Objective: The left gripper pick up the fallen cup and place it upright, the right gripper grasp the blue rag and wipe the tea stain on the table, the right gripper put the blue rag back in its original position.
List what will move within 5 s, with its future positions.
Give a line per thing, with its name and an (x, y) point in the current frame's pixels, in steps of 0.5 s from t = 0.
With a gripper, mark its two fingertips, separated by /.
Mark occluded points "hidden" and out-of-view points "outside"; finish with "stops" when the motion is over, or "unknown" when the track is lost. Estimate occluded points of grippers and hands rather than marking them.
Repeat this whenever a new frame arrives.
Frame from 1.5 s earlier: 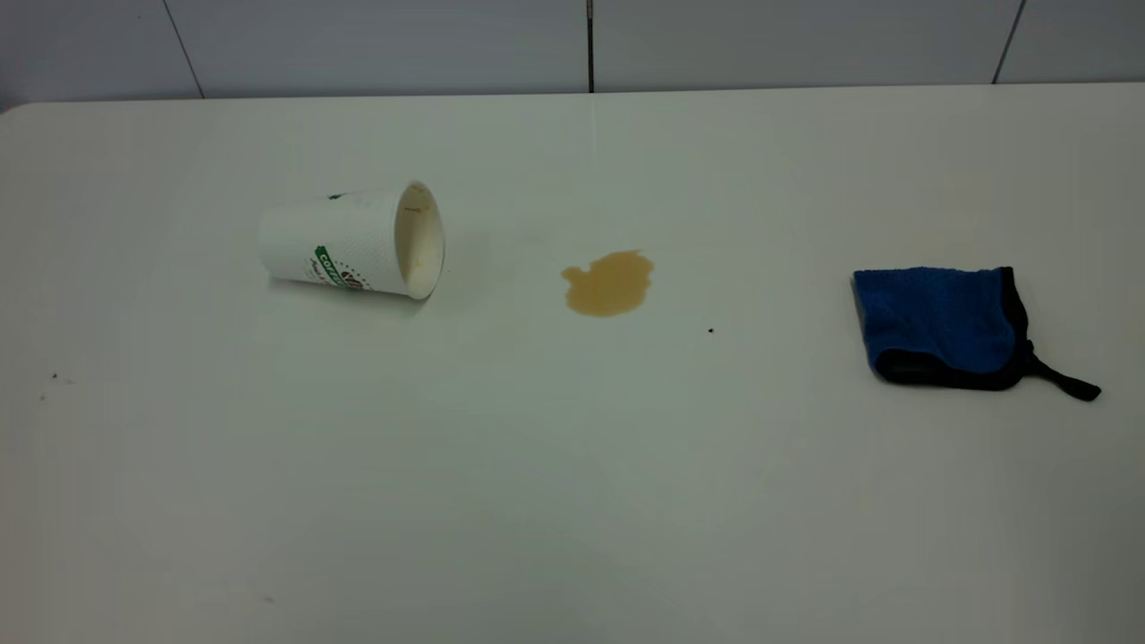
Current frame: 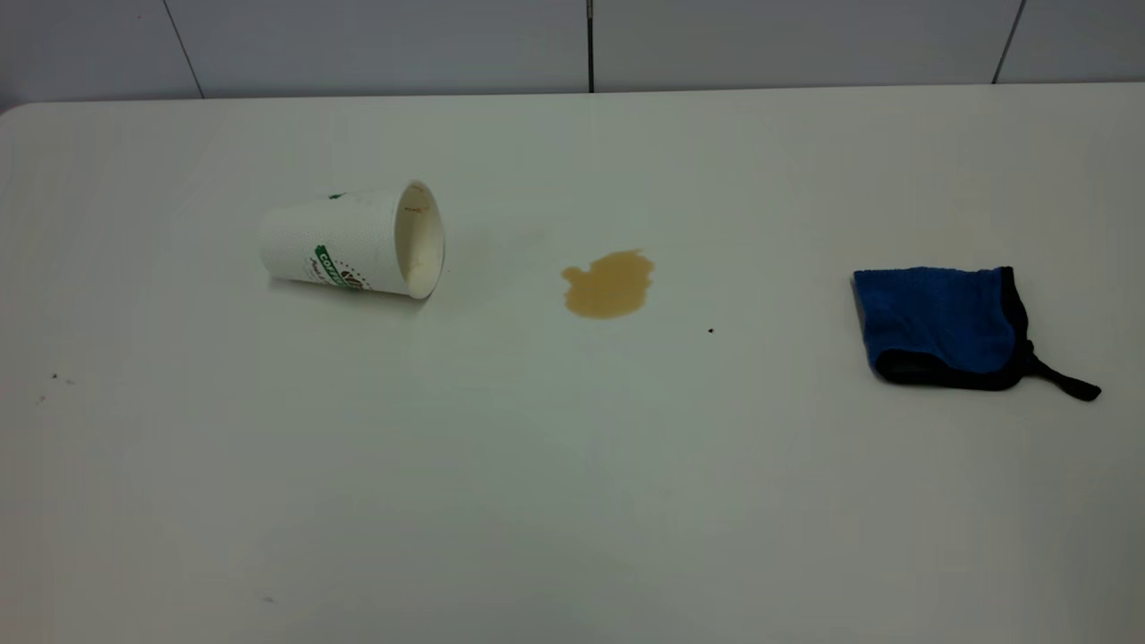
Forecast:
white paper cup: (354, 241) (354, 241) (354, 241) (354, 241) (354, 242) (352, 242) (350, 243) (361, 214) (390, 149) (419, 83) (409, 134)
robot's left gripper: outside outside outside outside (290, 33)/(363, 89) (373, 126)/(436, 179) (363, 178)/(422, 227) (329, 188)/(374, 218) (345, 107)/(346, 108) (365, 29)/(367, 29) (347, 96)/(348, 96)

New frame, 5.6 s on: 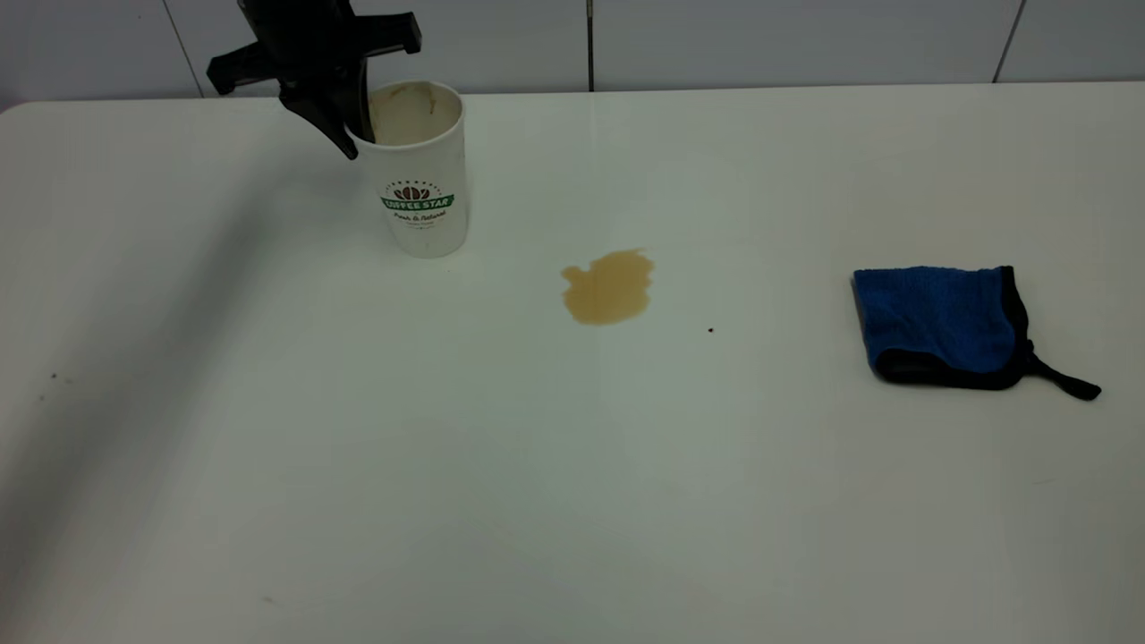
robot's left gripper: (360, 149)/(368, 147) (334, 155)/(397, 142) (312, 12)/(375, 0) outside outside outside outside stops

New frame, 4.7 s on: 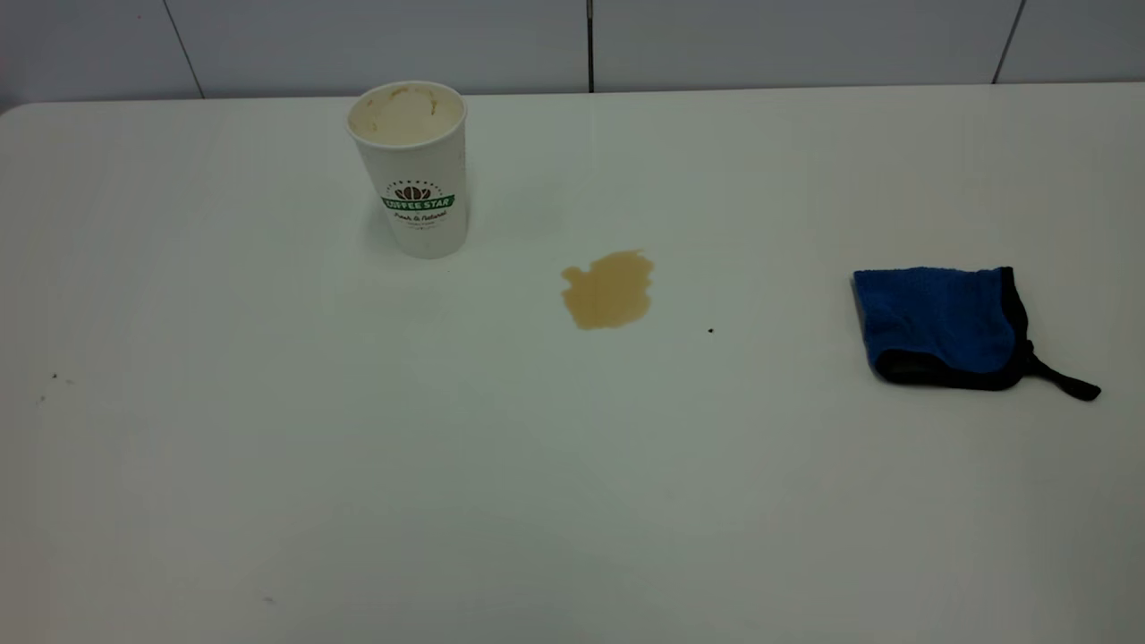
blue rag with black trim: (946, 327) (946, 327) (946, 327) (946, 327) (946, 327) (946, 327) (946, 327) (929, 329) (880, 332) (712, 326) (642, 287)
robot's right gripper: outside outside outside outside (1038, 136)/outside (920, 235)/(1006, 221) (910, 306)/(990, 292) (920, 317)/(963, 310) (875, 321)/(882, 320) (675, 304)/(681, 301) (607, 284)/(613, 282)

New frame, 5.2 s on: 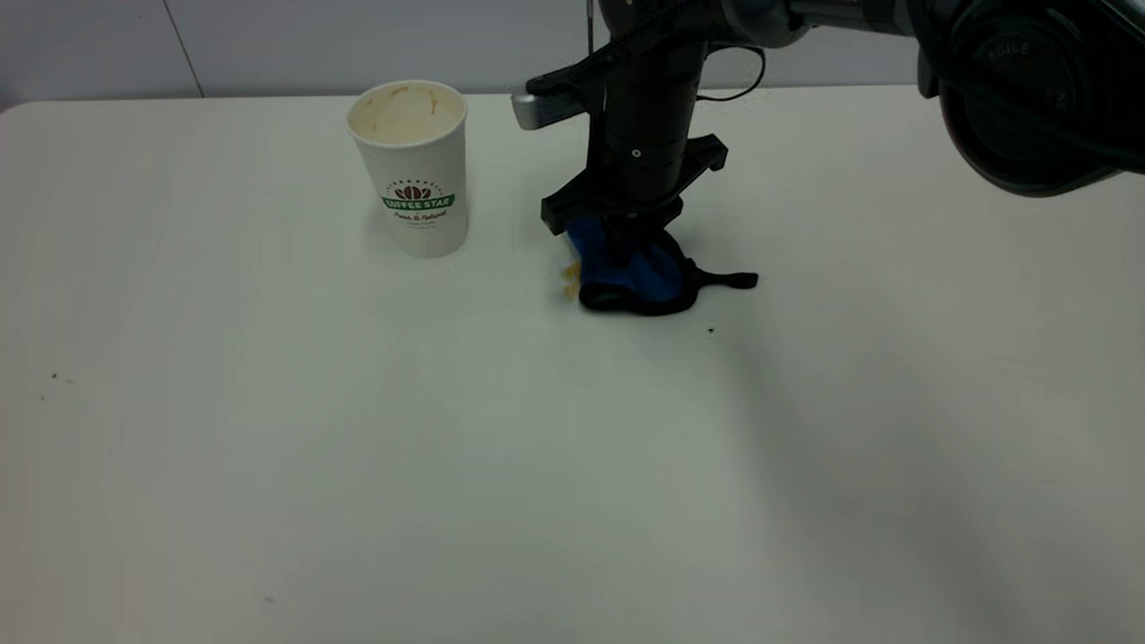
blue rag with black trim: (633, 267) (601, 279) (569, 291) (558, 289) (553, 282) (548, 276) (582, 270) (618, 265) (738, 266) (874, 244) (907, 240)
robot's right gripper: (621, 250)/(626, 248) (670, 240)/(676, 239) (570, 291)/(576, 290) (568, 221)/(574, 220) (696, 227)/(702, 226) (539, 255)/(546, 254) (574, 307)/(581, 305) (601, 242)/(608, 240) (729, 264)/(736, 263) (872, 238)/(884, 238) (855, 188)/(933, 187)

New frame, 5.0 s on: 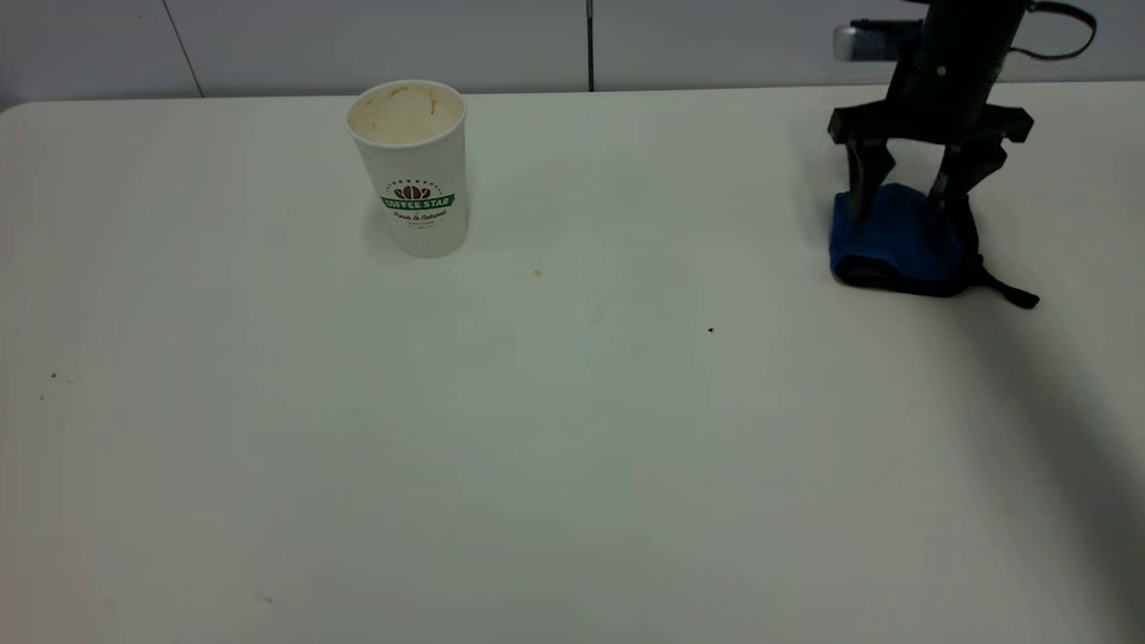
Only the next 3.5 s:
robot's right gripper: (856, 203)/(933, 202) outside outside outside outside stops

